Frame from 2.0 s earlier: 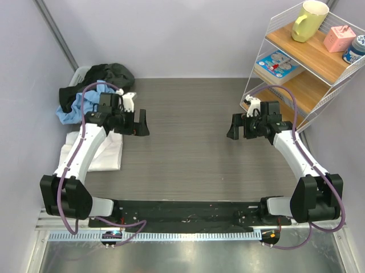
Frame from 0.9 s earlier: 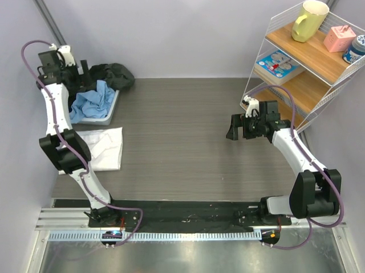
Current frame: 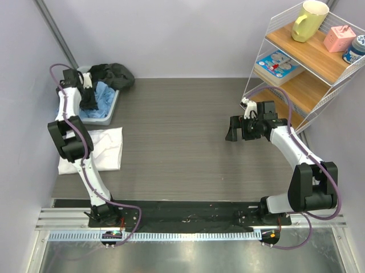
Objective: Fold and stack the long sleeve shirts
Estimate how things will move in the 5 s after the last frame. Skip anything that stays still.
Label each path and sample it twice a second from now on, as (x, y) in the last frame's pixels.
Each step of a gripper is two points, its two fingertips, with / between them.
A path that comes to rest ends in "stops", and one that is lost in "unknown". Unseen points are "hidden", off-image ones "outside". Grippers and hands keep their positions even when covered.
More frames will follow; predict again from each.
light blue long sleeve shirt: (91, 104) (88, 75) (121, 70) (164, 86) (186, 130) (187, 133) (187, 134) (187, 134) (187, 134) (184, 122) (186, 117)
robot's left gripper: (96, 108)/(98, 108) (84, 62)/(84, 62) (122, 5)/(122, 5) (152, 10)/(152, 10) (157, 111)/(170, 118) (139, 148)/(153, 153) (147, 142)/(147, 142) (139, 119)/(148, 122) (143, 149)/(153, 149) (144, 104)/(144, 104) (183, 73)/(184, 73)
robot's right gripper: (227, 138)/(242, 137) (226, 138)/(242, 136) (227, 137)/(242, 135) (227, 136)/(243, 134) (234, 128)/(251, 124) (214, 133)/(228, 123) (210, 127)/(224, 115) (210, 116)/(225, 104) (211, 117)/(225, 104) (211, 118)/(226, 105) (204, 102)/(218, 87)

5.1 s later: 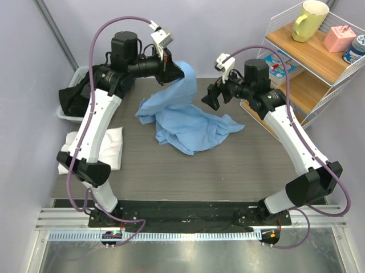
light blue long sleeve shirt: (186, 116) (186, 116) (194, 118) (203, 119) (199, 112) (164, 92) (167, 110) (177, 139) (178, 142) (179, 137) (182, 127)
robot's left gripper: (186, 74)/(186, 74) (196, 75)/(196, 75) (159, 70)/(166, 73) (153, 124)/(166, 129) (163, 96)/(164, 96) (108, 12)/(108, 12) (219, 75)/(223, 78) (165, 108)/(177, 115) (142, 149)/(152, 157) (151, 135)/(160, 140) (159, 129)/(167, 138)
robot's right gripper: (202, 100)/(214, 84) (188, 103)/(198, 85) (207, 82)/(207, 82) (216, 82)/(216, 82) (216, 71)/(217, 71) (164, 64)/(164, 64) (192, 144)/(200, 129) (203, 150)/(212, 129) (210, 149)/(215, 141) (223, 158)/(227, 152) (223, 152)/(227, 147)

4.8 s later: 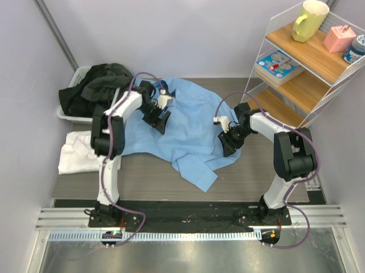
light blue long sleeve shirt: (181, 127) (182, 127) (182, 126) (183, 128) (185, 131) (188, 133) (188, 133) (188, 133) (188, 138) (188, 143) (187, 148)
robot's left gripper: (156, 127)/(165, 133) (182, 145)/(186, 158) (186, 158)/(186, 159) (189, 170)/(185, 183) (143, 139)/(150, 146) (140, 149)/(147, 156) (140, 149)/(147, 156) (140, 149)/(147, 156) (141, 154)/(144, 157) (136, 175)/(140, 178) (132, 178)/(136, 183)
robot's right gripper: (224, 156)/(228, 152) (223, 144)/(227, 140) (227, 133)/(231, 130) (230, 130)/(235, 128) (241, 143)/(243, 141) (240, 154)/(246, 147) (207, 168)/(210, 154) (207, 179)/(207, 179) (214, 196)/(209, 181) (236, 166)/(242, 156) (247, 181)/(250, 172)

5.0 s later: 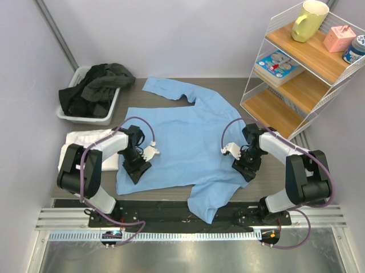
light blue long sleeve shirt: (187, 148) (188, 148) (189, 145) (191, 138) (191, 138) (191, 143) (190, 146) stops
robot's left gripper: (132, 177)/(137, 183) (143, 153)/(149, 160) (151, 150)/(158, 156) (147, 145)/(155, 151) (142, 154)/(150, 161) (139, 166)/(146, 173) (140, 164)/(147, 171) (139, 166)/(145, 173) (144, 124)/(153, 131) (144, 118)/(154, 124) (140, 117)/(151, 121)
robot's right gripper: (247, 181)/(250, 172) (235, 159)/(239, 151) (233, 156)/(239, 149) (232, 148)/(239, 140) (223, 181)/(225, 174) (231, 198)/(230, 189) (230, 170)/(232, 162) (231, 176)/(233, 168) (216, 93)/(221, 89) (213, 93)/(222, 88) (213, 94)/(221, 91)

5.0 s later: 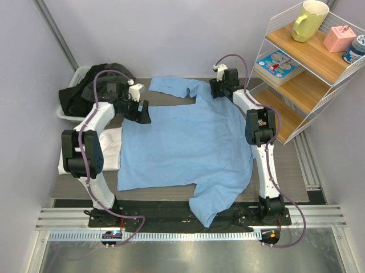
robot's left gripper: (140, 117)/(151, 121) (136, 105)/(147, 109) (134, 104)/(140, 110) (137, 105)/(141, 111) (140, 110)/(140, 110) (137, 104)/(137, 104) (136, 94)/(140, 101) (139, 104)/(141, 111) (140, 110)/(141, 110) (138, 109)/(138, 109) (135, 122)/(135, 123)
robot's right gripper: (212, 94)/(221, 90) (216, 92)/(216, 92) (216, 93)/(216, 93) (216, 94)/(216, 94) (217, 88)/(217, 88) (219, 85)/(219, 85) (220, 89)/(220, 89) (220, 90)/(220, 90) (219, 91)/(220, 91) (221, 92)/(221, 91) (224, 101)/(224, 101)

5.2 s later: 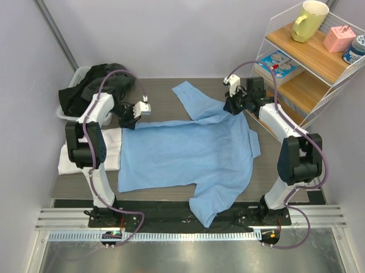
light blue long sleeve shirt: (193, 154) (193, 156) (193, 156) (197, 155) (197, 155) (197, 155) (197, 155) (197, 155) (197, 155) (197, 160) (197, 160)
robot's left gripper: (135, 129)/(135, 129) (136, 135)/(137, 139) (138, 130)/(141, 133) (148, 135)/(151, 137) (148, 122)/(154, 127) (138, 90)/(151, 98) (122, 78)/(138, 87) (120, 80)/(137, 87) (154, 100)/(165, 108) (180, 138)/(188, 142) (185, 135)/(191, 135)
robot's right gripper: (225, 108)/(225, 108) (226, 124)/(233, 119) (228, 125)/(233, 122) (237, 130)/(243, 126) (219, 108)/(230, 100) (201, 102)/(212, 95) (196, 103)/(205, 96) (201, 102)/(201, 102) (202, 99)/(202, 99) (210, 149)/(210, 148) (209, 137)/(209, 136)

